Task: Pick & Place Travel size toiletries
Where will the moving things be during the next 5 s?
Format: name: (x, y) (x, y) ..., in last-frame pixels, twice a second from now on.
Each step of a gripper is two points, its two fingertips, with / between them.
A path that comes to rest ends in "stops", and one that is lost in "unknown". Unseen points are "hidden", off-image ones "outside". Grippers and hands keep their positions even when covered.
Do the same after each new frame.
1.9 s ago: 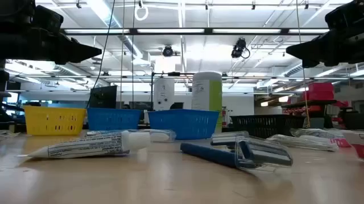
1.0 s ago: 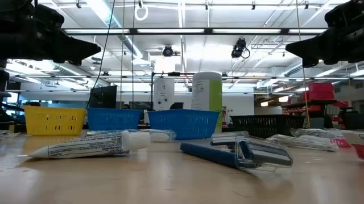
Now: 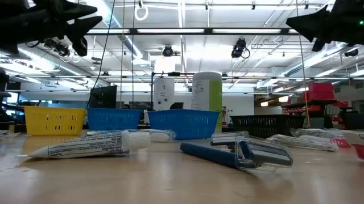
plastic-wrapped toothbrush: (2, 135) (2, 135) (2, 135) (2, 135) (2, 135) (1, 134) (30, 70) (68, 63) (67, 87) (66, 107) (65, 115)
robot's left gripper: (104, 18)/(100, 11) (118, 18)/(116, 11) (95, 43)/(94, 33) outside outside outside (42, 70)/(39, 70) (72, 65)/(73, 65) (62, 100)/(64, 100) (61, 104)/(66, 105) (86, 85)/(93, 84)
robot's right gripper: (286, 22)/(286, 22) (283, 26)/(283, 26) (278, 37)/(278, 41) (277, 39)/(277, 44) (277, 42)/(277, 46) (277, 43)/(277, 46) (277, 43)/(277, 46) (277, 43)/(277, 45) (277, 43)/(277, 45) (277, 43)/(277, 45) (279, 28)/(278, 34)

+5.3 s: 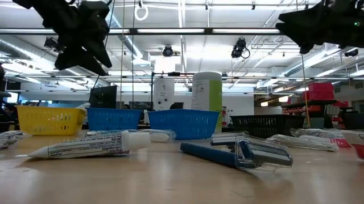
packet of cotton swabs: (7, 139) (7, 139) (6, 139) (12, 132) (60, 103) (133, 82) (127, 110) hidden hidden hidden hidden
robot's left gripper: (103, 74)/(109, 66) (56, 99)/(62, 89) outside/(1, 138) outside/(3, 146) (91, 91)/(94, 89) (142, 74)/(145, 73) (136, 111)/(139, 111) (121, 120)/(127, 120) (124, 107)/(133, 106) (123, 52)/(124, 47) (133, 47)/(130, 41)
robot's right gripper: (278, 19)/(275, 27) (273, 25)/(272, 31) (274, 25)/(272, 31) (273, 26)/(271, 32) (272, 31)/(271, 36) (271, 33)/(271, 39) (271, 35)/(270, 40) (271, 35)/(270, 40) (271, 36)/(270, 40) (273, 27)/(271, 34) (248, 21)/(247, 27)

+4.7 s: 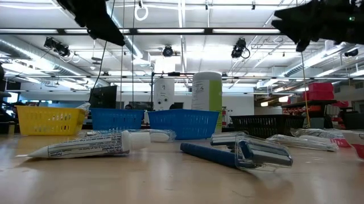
blue disposable razor: (231, 141) (231, 141) (231, 141) (228, 142) (207, 91) (186, 76) (178, 105) (179, 119) hidden hidden hidden
robot's left gripper: (124, 45)/(123, 40) (135, 47)/(131, 41) (135, 45)/(132, 40) (135, 46)/(133, 40) (136, 47)/(134, 42) (137, 44)/(136, 39) stops
robot's right gripper: (273, 15)/(270, 23) (233, 21)/(228, 30) (244, 119)/(230, 118) (246, 150)/(237, 148) (224, 95)/(221, 95) (188, 68)/(190, 69) (182, 106)/(184, 106) (180, 99)/(186, 101) (220, 74)/(222, 77) (302, 77)/(302, 85) outside

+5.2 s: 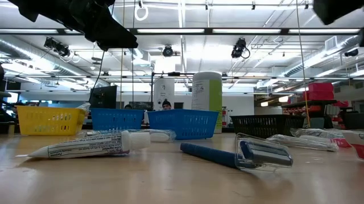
white toothpaste tube: hidden hidden hidden (361, 103) (308, 91) (266, 102) (262, 119) hidden hidden hidden hidden
robot's left gripper: (137, 45)/(136, 40) (137, 46)/(136, 40) (137, 46)/(136, 40) (137, 46)/(136, 40) (137, 46)/(136, 40) (137, 46)/(136, 40) (137, 46)/(136, 40) (137, 46)/(137, 39) (137, 46)/(137, 38) (137, 55)/(135, 46) (160, 77)/(157, 73)
robot's right gripper: outside outside outside outside (282, 95)/(282, 98) (259, 100)/(261, 98) (258, 124)/(263, 121) (227, 102)/(235, 103) (196, 83)/(202, 89) (203, 90)/(206, 95) (201, 90)/(205, 95)

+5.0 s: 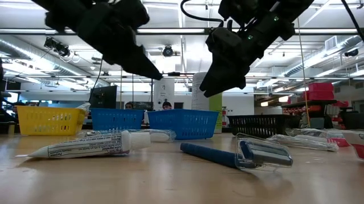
plastic-wrapped toothbrush: (129, 136) (129, 136) (126, 136) (123, 135) (120, 129) (120, 97) (104, 53) (76, 81) (77, 102) (75, 105) (72, 109)
robot's left gripper: (160, 77)/(157, 73) (156, 112)/(148, 112) (150, 126)/(144, 127) (131, 138)/(124, 139) (130, 132)/(129, 132) (135, 101)/(134, 101) (111, 46)/(112, 46) (80, 88)/(83, 88) (79, 101)/(84, 101) (72, 104)/(81, 104) (87, 84)/(95, 83)
robot's right gripper: (201, 90)/(205, 95) (196, 86)/(198, 89) (197, 87)/(199, 91) (197, 87)/(199, 91) (197, 87)/(199, 91) (197, 87)/(199, 91) (201, 92)/(203, 95) (200, 90)/(202, 93) stops

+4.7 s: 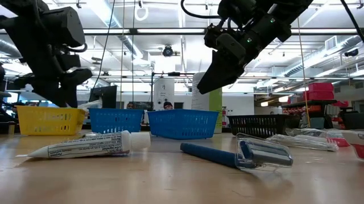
packet of cotton swabs: (93, 138) (93, 138) (93, 138) (93, 138) (93, 138) (100, 123) (119, 94) (126, 97) (118, 118) hidden hidden
robot's left gripper: (66, 107)/(76, 107) (104, 71)/(112, 69) (132, 74)/(137, 69) (142, 91)/(140, 82) (101, 133)/(80, 133) (93, 144)/(83, 144) (140, 79)/(138, 79) (129, 98)/(132, 98) (121, 107)/(130, 107) (147, 97)/(153, 96) (140, 57)/(143, 55)
robot's right gripper: (198, 88)/(200, 92) (198, 88)/(200, 92) (194, 84)/(197, 88) (194, 83)/(196, 88) (194, 84)/(196, 88) (194, 84)/(196, 88) (194, 84)/(196, 88) (195, 84)/(197, 88) (194, 84)/(196, 88) (192, 80)/(195, 86) (190, 34)/(190, 51)

